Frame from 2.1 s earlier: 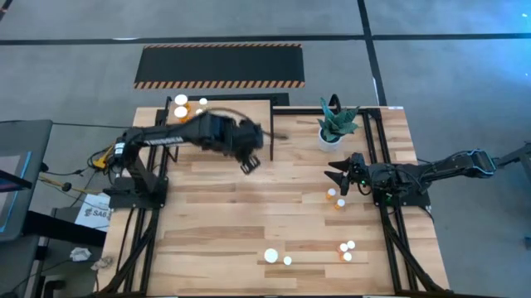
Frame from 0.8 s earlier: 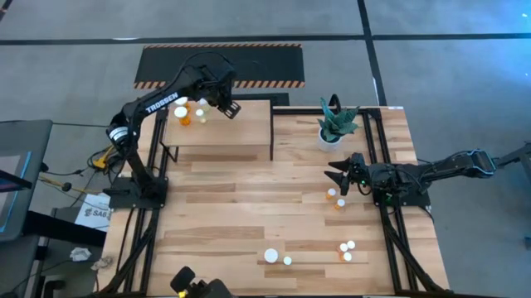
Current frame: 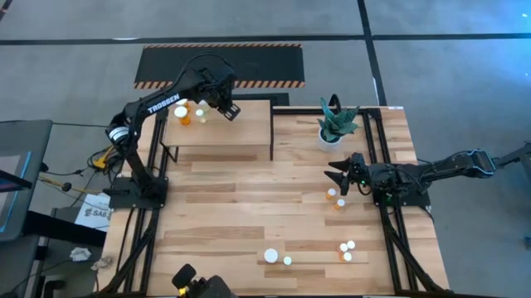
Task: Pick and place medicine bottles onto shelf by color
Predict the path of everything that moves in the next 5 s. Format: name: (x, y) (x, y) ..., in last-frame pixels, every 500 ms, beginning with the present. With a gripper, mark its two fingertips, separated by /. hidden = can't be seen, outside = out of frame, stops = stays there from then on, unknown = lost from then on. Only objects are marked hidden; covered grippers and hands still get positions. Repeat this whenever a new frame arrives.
robot's left gripper: (222, 103)/(225, 106) (222, 104)/(226, 107) (222, 105)/(227, 109) (219, 104)/(225, 108) (218, 101)/(224, 106) (218, 101)/(226, 107) (217, 91)/(226, 97) (237, 92)/(242, 102) (264, 106)/(267, 115) (285, 122)/(286, 133) (287, 140)/(289, 152)

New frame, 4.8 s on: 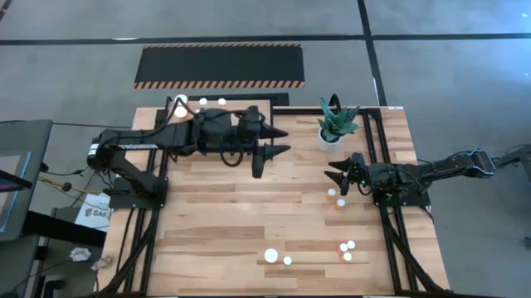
small orange pill bottle: (330, 195) (330, 195) (330, 195) (330, 195) hidden hidden hidden hidden hidden hidden (310, 192)
robot's left gripper: (287, 135)/(290, 146) (287, 142)/(290, 154) (286, 143)/(289, 155) (285, 145)/(288, 157) (284, 145)/(288, 156) (282, 146)/(286, 156) (281, 153)/(284, 164) (278, 156)/(282, 166) (278, 156)/(281, 167) (276, 155)/(280, 165) (263, 144)/(268, 154)
robot's right gripper: (324, 172)/(329, 164) (324, 171)/(328, 163) (326, 187)/(323, 181) (335, 170)/(329, 164) (333, 164)/(337, 155) (330, 181)/(337, 173) (330, 192)/(339, 184) (327, 196)/(337, 188) (326, 197)/(333, 190) (330, 194)/(335, 188) (320, 174)/(323, 169)

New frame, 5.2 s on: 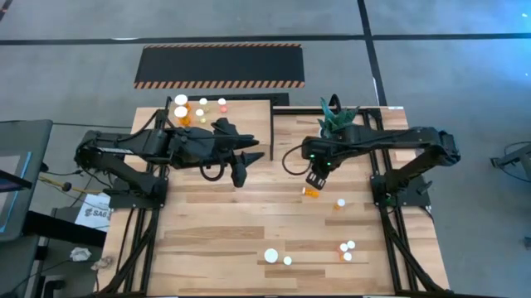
small orange pill bottle: (310, 192) (309, 194) (310, 192) hidden hidden hidden hidden hidden hidden (270, 123) (255, 117)
robot's left gripper: (259, 142)/(263, 152) (248, 150)/(254, 159) (240, 156)/(247, 165) (240, 155)/(247, 164) (240, 155)/(247, 164) (239, 154)/(247, 163) (239, 154)/(247, 163) (239, 153)/(246, 162) (234, 150)/(241, 158) (220, 136)/(229, 143) (198, 113)/(208, 119)
robot's right gripper: (313, 173)/(316, 168) (310, 185)/(313, 173) (311, 192)/(313, 182) (306, 194)/(309, 183) (305, 197)/(308, 186) (304, 195)/(307, 186) (307, 193)/(309, 187) (308, 190)/(309, 184) (303, 168)/(305, 162) (272, 126)/(274, 120) (249, 116)/(252, 111)

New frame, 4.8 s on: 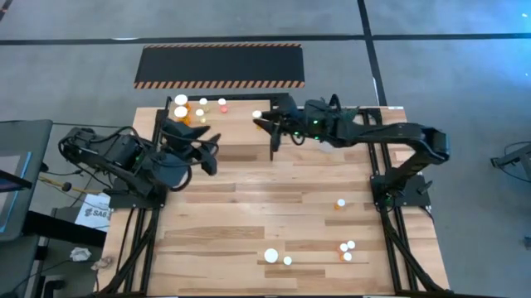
small orange pill bottle: (258, 120) (250, 113) (236, 108) (231, 118) (236, 123) (241, 127) (243, 133) (240, 133) stops
robot's left gripper: (210, 126)/(219, 133) (180, 96)/(192, 101) (165, 91)/(176, 96) (162, 93)/(174, 97) (163, 94)/(174, 98) (165, 95)/(175, 100) (163, 96)/(173, 104) (159, 96)/(169, 104) stops
robot's right gripper: (253, 120)/(256, 114) (244, 113)/(249, 109) (232, 107)/(237, 103) (229, 114)/(233, 110) (232, 122)/(238, 118) (236, 127)/(242, 124) (238, 131)/(244, 130) (230, 126)/(236, 124) (230, 131)/(236, 129) (233, 131)/(239, 129) (235, 131)/(241, 129)

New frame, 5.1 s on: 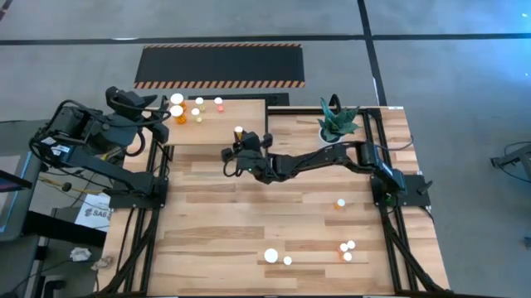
robot's left gripper: (158, 97)/(168, 104) (159, 98)/(169, 105) (159, 98)/(169, 105) (159, 100)/(169, 107) (158, 100)/(168, 107) (157, 100)/(167, 108) (157, 100)/(166, 108) (157, 100)/(166, 108) (156, 102)/(166, 109) stops
robot's right gripper: (236, 132)/(242, 130) (237, 131)/(243, 130) (235, 132)/(243, 129) (233, 133)/(243, 130) (232, 133)/(244, 129) (231, 133)/(243, 129) (228, 133)/(240, 128) (226, 129)/(238, 125) (225, 127)/(238, 121) (232, 120)/(243, 114) (233, 128)/(241, 120)

